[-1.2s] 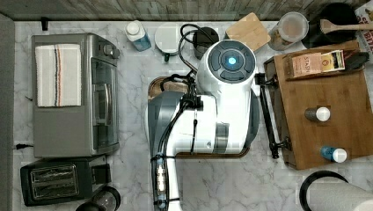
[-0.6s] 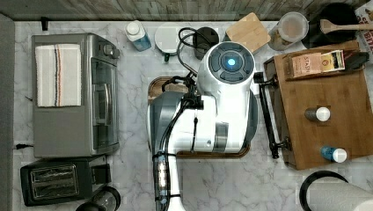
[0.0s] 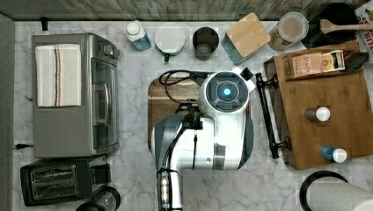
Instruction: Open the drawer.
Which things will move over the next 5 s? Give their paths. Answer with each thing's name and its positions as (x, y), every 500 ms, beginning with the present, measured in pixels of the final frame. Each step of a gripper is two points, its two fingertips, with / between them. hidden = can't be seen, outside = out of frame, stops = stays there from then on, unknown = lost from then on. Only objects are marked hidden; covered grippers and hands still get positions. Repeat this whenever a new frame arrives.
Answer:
wooden drawer with black handle: (310, 108) (310, 108) (310, 108) (310, 108) (310, 108) (310, 108) (310, 108) (310, 108) (310, 108) (308, 108) (299, 110)
gripper: (227, 108)/(198, 106) (242, 106)/(215, 112) (272, 110)/(246, 113) (283, 105)/(256, 109) (273, 107)/(248, 112) (273, 103)/(249, 106) (273, 103)/(248, 106) (271, 106)/(248, 112) (270, 107)/(247, 114) (268, 111)/(245, 117) (260, 112)/(238, 118)

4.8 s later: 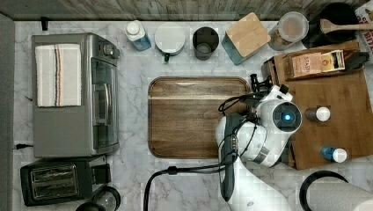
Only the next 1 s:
wooden drawer with black handle: (306, 108) (289, 112) (272, 115)
gripper: (265, 111)/(242, 116) (249, 115)/(227, 121) (231, 117)/(209, 125)

